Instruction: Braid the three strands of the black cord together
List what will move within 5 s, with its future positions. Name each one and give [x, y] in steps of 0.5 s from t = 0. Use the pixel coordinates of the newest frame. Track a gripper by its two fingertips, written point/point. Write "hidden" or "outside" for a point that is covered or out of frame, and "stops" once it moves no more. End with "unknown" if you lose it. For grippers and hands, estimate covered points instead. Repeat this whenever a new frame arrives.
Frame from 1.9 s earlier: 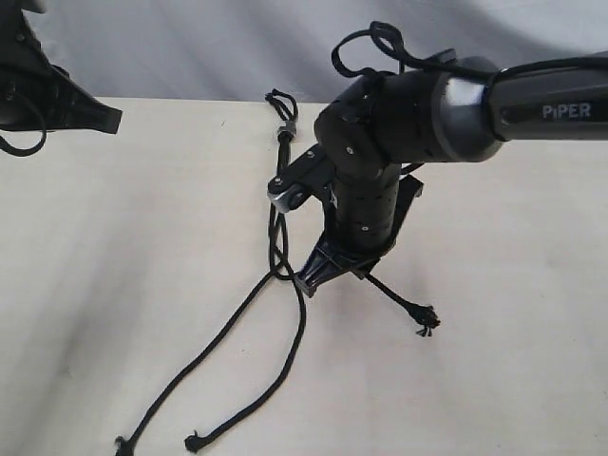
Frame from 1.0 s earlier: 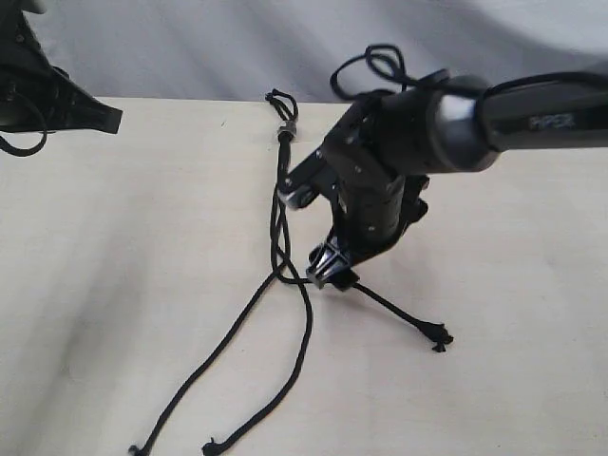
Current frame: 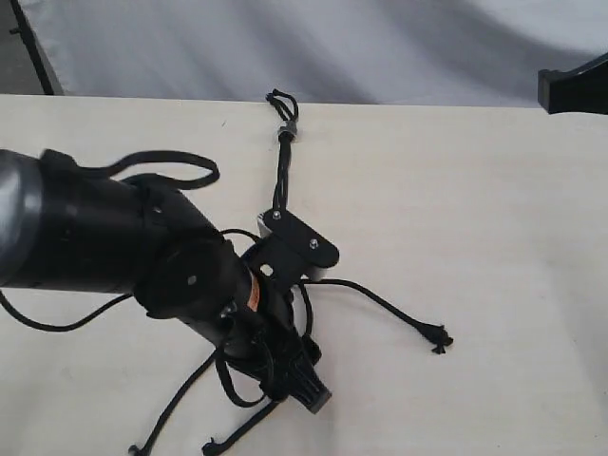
black three-strand cord: [277, 285] [276, 282] [273, 282] [279, 292] [277, 286] [276, 285] [275, 285] [275, 285] [275, 285] [273, 283] [271, 274]
left gripper: [295, 365]/[316, 353] [242, 331]/[253, 323] [191, 314]/[195, 307] [250, 383]/[256, 376] [196, 337]/[202, 330] [194, 291]/[207, 282] [195, 261]/[214, 250] outside outside outside outside
right gripper: outside outside outside outside outside outside outside [269, 316]/[305, 302] [246, 401]/[289, 378] [248, 397]/[266, 386] [299, 330]/[305, 324]

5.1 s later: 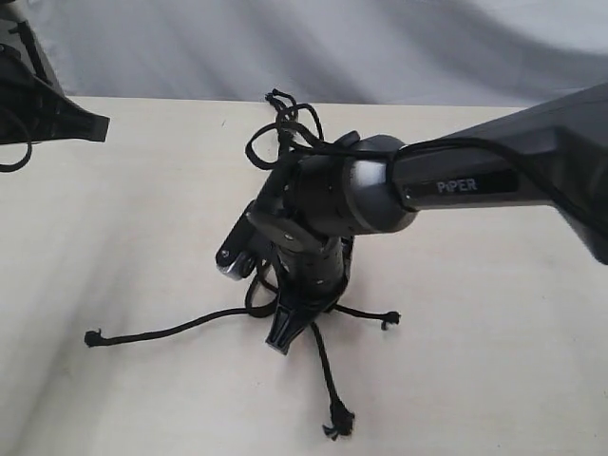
black three-strand cord: [270, 272] [268, 283] [268, 289] stops
right gripper: [316, 310]/[322, 303] [308, 344]/[313, 338] [314, 362]/[322, 352] [304, 378]/[328, 328] outside outside outside outside outside outside outside

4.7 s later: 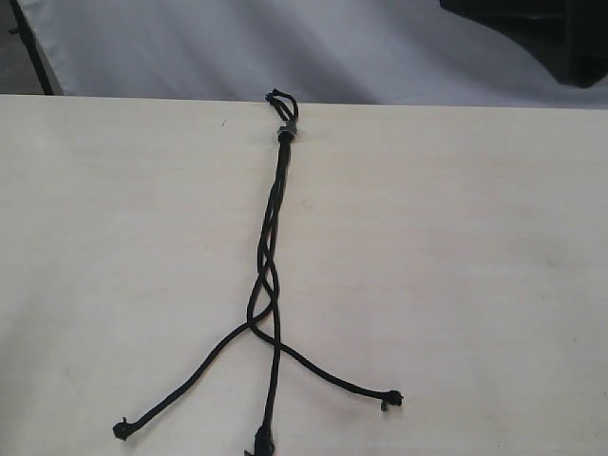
right gripper: outside outside [364, 415]/[441, 313] [563, 393]/[553, 271] outside outside [606, 409]/[591, 284] [606, 413]/[589, 288] outside outside outside

